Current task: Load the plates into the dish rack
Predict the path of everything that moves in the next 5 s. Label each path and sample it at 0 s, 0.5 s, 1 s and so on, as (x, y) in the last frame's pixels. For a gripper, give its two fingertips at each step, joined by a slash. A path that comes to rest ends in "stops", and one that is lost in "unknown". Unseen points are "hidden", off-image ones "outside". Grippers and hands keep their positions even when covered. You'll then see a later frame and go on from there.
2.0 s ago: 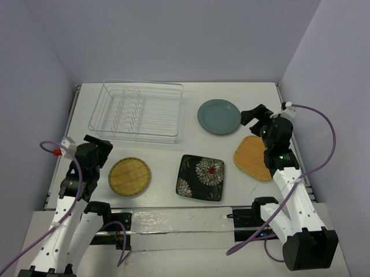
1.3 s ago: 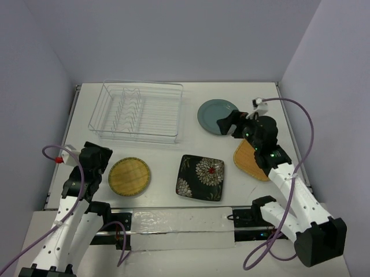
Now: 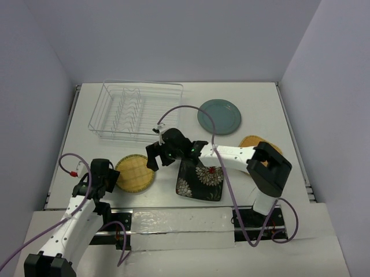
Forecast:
round yellow woven plate: (135, 173) (135, 172) (136, 171) (134, 169) (133, 166) (137, 149) (143, 88) (131, 69) (125, 76) (129, 89) (126, 92)
robot's left gripper: (114, 182)/(118, 173) (115, 181)/(119, 173) (117, 178)/(119, 173) (118, 178)/(120, 173) (120, 178)/(123, 172) (113, 168)/(120, 153) (88, 154)/(93, 136) (94, 146)/(101, 128) (98, 146)/(106, 129) stops
robot's right gripper: (148, 165)/(163, 156) (142, 167)/(158, 162) (139, 167)/(152, 165) (135, 166)/(143, 165) (136, 167)/(140, 166) (144, 155)/(144, 155) (157, 82)/(158, 81) (139, 66)/(140, 65) (134, 76)/(134, 75) (136, 88)/(136, 87) (134, 90)/(134, 89)

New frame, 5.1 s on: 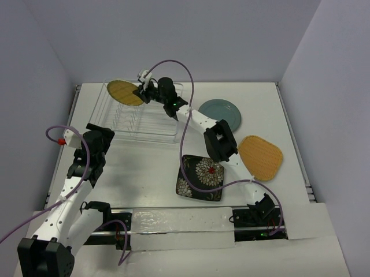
round yellow woven plate: (126, 93) (126, 99) stops
robot's left gripper: (99, 146)/(108, 129) (99, 146)/(108, 129) (98, 145)/(107, 128) (99, 145)/(108, 128) (113, 139)/(125, 127) (156, 149)/(170, 148) (176, 173)/(188, 176) (185, 174)/(187, 175) (185, 174)/(186, 174) stops
robot's right gripper: (134, 92)/(134, 91) (133, 95)/(136, 92) (132, 97)/(141, 87) (133, 93)/(144, 83) (143, 73)/(160, 63) (203, 121)/(221, 124) (217, 168)/(232, 176) (213, 173)/(227, 181) (214, 174)/(221, 178) (214, 173)/(220, 176) (215, 172)/(218, 174)

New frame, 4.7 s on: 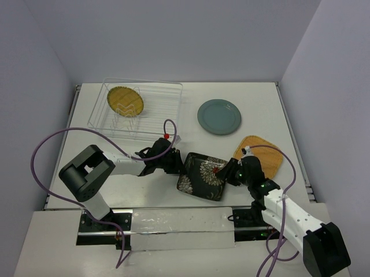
black square floral plate: (203, 177) (202, 170) (206, 160) (208, 138) (168, 104) (134, 81) (125, 86) (123, 95) (121, 101) stops
robot's left gripper: (186, 172)/(187, 172) (185, 170)/(187, 170) (183, 154)/(196, 155) (150, 128)/(167, 125) (112, 137)/(127, 125) (99, 148)/(112, 133) (89, 154)/(98, 135) stops
robot's right gripper: (215, 174)/(220, 176) (215, 164)/(218, 164) (215, 155)/(217, 155) (222, 128)/(224, 128) (175, 72)/(176, 71) (133, 68)/(134, 67) (124, 75)/(124, 73) (119, 88)/(119, 87) (118, 91)/(118, 89) (118, 95)/(118, 92) (115, 89)/(117, 84)

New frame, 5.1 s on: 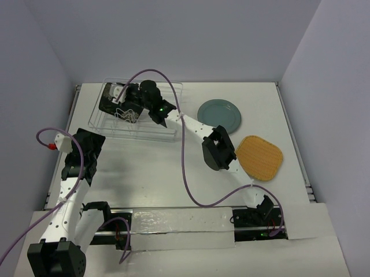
robot's left gripper: (90, 154)/(98, 136) (90, 153)/(98, 135) (92, 142)/(101, 125) (96, 132)/(104, 116) (100, 132)/(108, 116) (101, 132)/(109, 116) (102, 133)/(109, 117) (101, 132)/(109, 117) (99, 129)/(107, 113) (103, 110)/(116, 98) (183, 107)/(198, 105)
robot's right gripper: (115, 89)/(117, 83) (127, 93)/(133, 80) (137, 97)/(143, 85) (138, 103)/(142, 95) (139, 101)/(140, 99) (138, 98)/(139, 96) (133, 92)/(134, 91) (136, 93)/(137, 91) (134, 97)/(146, 84) (192, 72)/(210, 68) (240, 98)/(254, 106)

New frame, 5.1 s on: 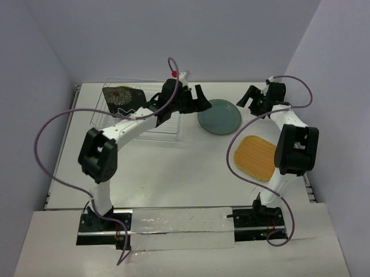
round teal plate: (219, 117) (219, 117) (219, 117) (219, 117) (219, 117) (220, 116) (221, 113) (221, 109) (217, 109) (209, 108) (189, 93)
robot's left gripper: (196, 108)/(211, 105) (200, 117)/(215, 113) (199, 116)/(211, 111) (195, 115)/(208, 111) (194, 117)/(207, 112) (199, 117)/(203, 116) (199, 116)/(203, 115) (201, 116)/(202, 115) (203, 114)/(205, 113) (205, 111)/(211, 109) (198, 95)/(215, 93)
robot's right gripper: (238, 104)/(251, 112) (236, 110)/(248, 118) (233, 111)/(245, 119) (231, 110)/(243, 118) (231, 110)/(242, 118) (228, 111)/(238, 118) (230, 105)/(239, 111) (229, 98)/(236, 103) (224, 106)/(228, 109) (225, 109)/(225, 109) (237, 92)/(237, 92)

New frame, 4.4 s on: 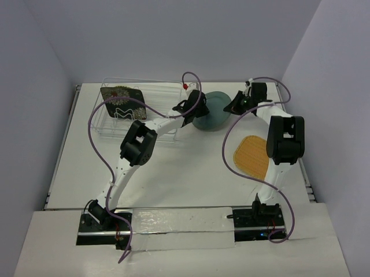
round teal plate: (212, 110) (192, 95) (172, 80) (143, 73) (125, 85) (117, 96) (117, 99) (117, 106) (121, 106) stops
robot's left gripper: (206, 111)/(208, 110) (199, 105)/(215, 103) (153, 96)/(171, 93) (102, 132)/(114, 117) (87, 143)/(95, 126) (87, 145)/(95, 128) (88, 144)/(96, 127) (89, 145)/(98, 129) (90, 144)/(99, 128) (94, 136)/(104, 121) (168, 115)/(183, 115)
robot's right gripper: (225, 110)/(225, 110) (234, 98)/(235, 98) (226, 80)/(227, 80) (159, 62)/(160, 61) (133, 78)/(134, 77) (125, 87)/(125, 86) (124, 92)/(124, 91) (124, 101)/(124, 100) (119, 106)/(126, 90) (135, 75)/(154, 62) (245, 106)/(262, 116)

